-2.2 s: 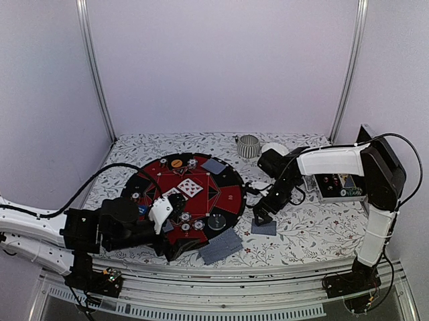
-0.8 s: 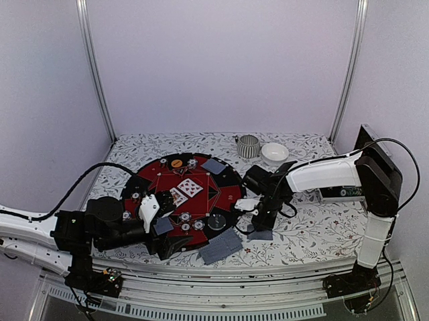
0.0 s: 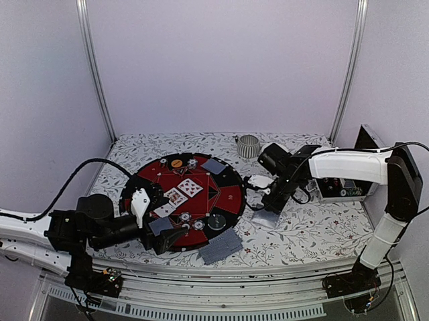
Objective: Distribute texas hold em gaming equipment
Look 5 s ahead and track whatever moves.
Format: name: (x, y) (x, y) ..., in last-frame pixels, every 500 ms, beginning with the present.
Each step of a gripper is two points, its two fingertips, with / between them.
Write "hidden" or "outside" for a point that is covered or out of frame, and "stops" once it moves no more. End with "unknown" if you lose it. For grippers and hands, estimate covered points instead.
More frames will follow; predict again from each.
blue-backed playing card: (265, 217) (226, 169) (210, 176) (204, 173) (202, 175) (200, 175) (199, 177) (197, 179) stops
robot's left gripper: (169, 202)/(187, 229) (158, 199)/(178, 221) (153, 200)/(174, 219) (153, 201)/(175, 220) (153, 201)/(175, 220) (153, 200)/(175, 220) (153, 200)/(175, 220) (153, 200)/(175, 220) (153, 200)/(175, 220) (153, 200)/(175, 220) (169, 216)/(184, 229)
robot's right gripper: (267, 209)/(267, 208) (223, 154)/(224, 154) (210, 169)/(211, 168) (208, 168)/(209, 168) (206, 171)/(207, 171) (204, 171)/(205, 171) (202, 174)/(202, 174) (200, 175)/(201, 175) (200, 176)/(204, 172) (199, 167)/(208, 158) (218, 176)/(226, 167)

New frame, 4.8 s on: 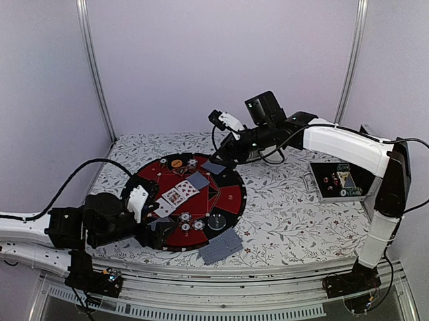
blue-backed playing card: (214, 250) (214, 250) (214, 250) (214, 250) (219, 253) (215, 249) (201, 249) (198, 252) stops
robot's left gripper: (159, 206)/(178, 224) (184, 243)/(197, 250) (192, 247)/(204, 251) (203, 250)/(212, 253) (206, 255)/(206, 255) (205, 246)/(205, 246) (196, 235)/(196, 235) (189, 236)/(189, 236) (182, 261)/(185, 265) (183, 263)/(185, 266) (181, 259)/(184, 262)
robot's right gripper: (211, 161)/(222, 147) (231, 228)/(235, 226) (227, 237)/(230, 236) (228, 240)/(231, 240) (228, 240)/(230, 240) (224, 236)/(229, 235) (224, 203)/(231, 198) (210, 211)/(211, 200) (196, 234)/(201, 228) (195, 244)/(199, 238) (194, 249)/(197, 245)

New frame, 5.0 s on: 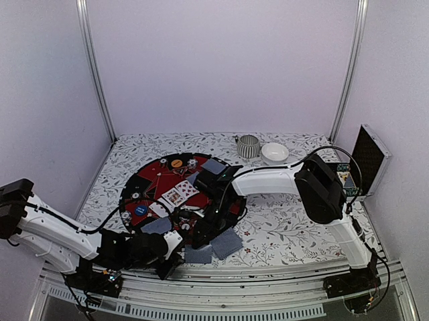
blue-backed playing card: (198, 253) (198, 254) (187, 223) (173, 180) (169, 173) (162, 176) (156, 177) (153, 176) (152, 174) (150, 173) (148, 173)
robot's left gripper: (181, 259)/(184, 262) (181, 259)/(184, 262) (168, 227)/(181, 238) (148, 181)/(164, 185) (165, 174)/(165, 174) (158, 177)/(158, 177) (154, 179)/(154, 179) (151, 177)/(151, 177) (148, 174)/(148, 174) stops
robot's right gripper: (194, 248)/(197, 244) (195, 249)/(195, 249) (185, 219)/(185, 219) (176, 170)/(176, 170) (172, 165)/(173, 165) (197, 153)/(206, 150) (211, 180)/(220, 170) (213, 174)/(219, 165) (220, 168)/(220, 168) (236, 173)/(237, 173) (237, 174)/(237, 173)

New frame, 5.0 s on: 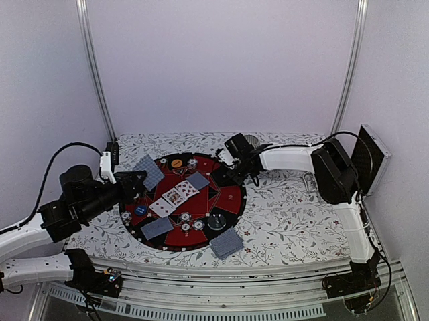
blue-backed playing card: (148, 173) (148, 174) (148, 175) (152, 175) (154, 169) (155, 168) (180, 155) (211, 162) (216, 169) (211, 170) (209, 171)
robot's left gripper: (145, 173)/(145, 173) (144, 174)/(144, 174) (145, 176)/(145, 176) (150, 177)/(150, 177) (151, 169)/(151, 169) (153, 170)/(153, 170) (138, 172)/(156, 173) (127, 179)/(149, 178) stops
robot's right gripper: (236, 173)/(237, 172) (232, 166)/(232, 165) (227, 164)/(233, 158) (212, 149)/(224, 137) (178, 173)/(178, 161) (170, 175)/(169, 173) (184, 165)/(184, 165) (228, 165)/(228, 165) (225, 174)/(226, 174) (218, 175)/(218, 175) (218, 175)/(218, 175)

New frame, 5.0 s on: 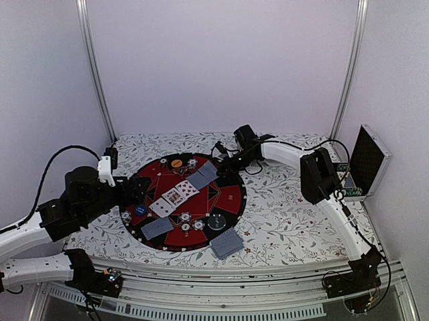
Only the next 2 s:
robot's left gripper: (128, 179)/(149, 179) (128, 179)/(149, 179) (125, 178)/(147, 178) (107, 168)/(130, 164) (90, 171)/(114, 166)
robot's right gripper: (218, 175)/(218, 175) (216, 173)/(223, 170) (216, 154)/(233, 144) (289, 127)/(311, 123) (329, 167)/(351, 171)

